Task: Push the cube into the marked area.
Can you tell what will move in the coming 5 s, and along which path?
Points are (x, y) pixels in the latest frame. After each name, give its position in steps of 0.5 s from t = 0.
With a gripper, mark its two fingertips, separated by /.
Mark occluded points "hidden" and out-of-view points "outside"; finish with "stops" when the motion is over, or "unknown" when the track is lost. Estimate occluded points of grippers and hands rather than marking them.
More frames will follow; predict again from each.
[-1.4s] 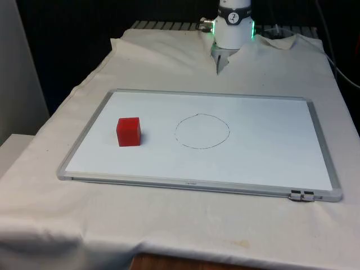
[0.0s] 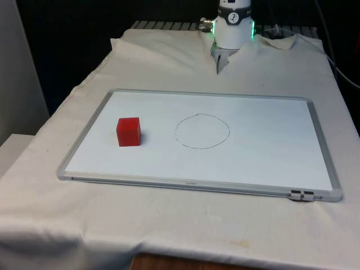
red cube: (129, 132) (129, 132) (129, 132) (129, 132) (129, 132) (129, 132) (129, 132) (129, 132) (129, 132) (129, 132) (136, 133)
black robot gripper: outside outside (179, 52)/(182, 52) (165, 59)/(169, 59) (143, 70)/(146, 70) (120, 82)/(124, 82) (101, 93)/(104, 93) (88, 110)/(91, 111) (93, 132)/(96, 133) (109, 132)/(112, 133) (117, 135)/(120, 136)

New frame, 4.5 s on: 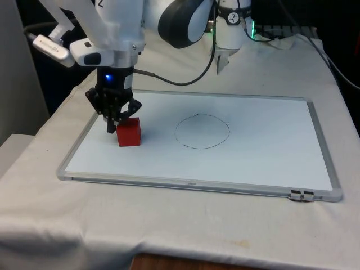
red cube: (129, 132) (136, 133) (144, 135) (155, 136) (166, 138) (177, 137) (182, 132) (182, 127) (182, 127) (184, 128) (194, 129)
black robot gripper: (109, 132)/(112, 133) (117, 135)/(120, 136) (125, 138)/(129, 139) (137, 141)/(141, 141) (149, 143)/(153, 144) (165, 143)/(168, 144) (170, 143)/(174, 143) (161, 139)/(164, 139) (151, 131)/(154, 131) (163, 122)/(166, 122) (172, 125)/(176, 125)

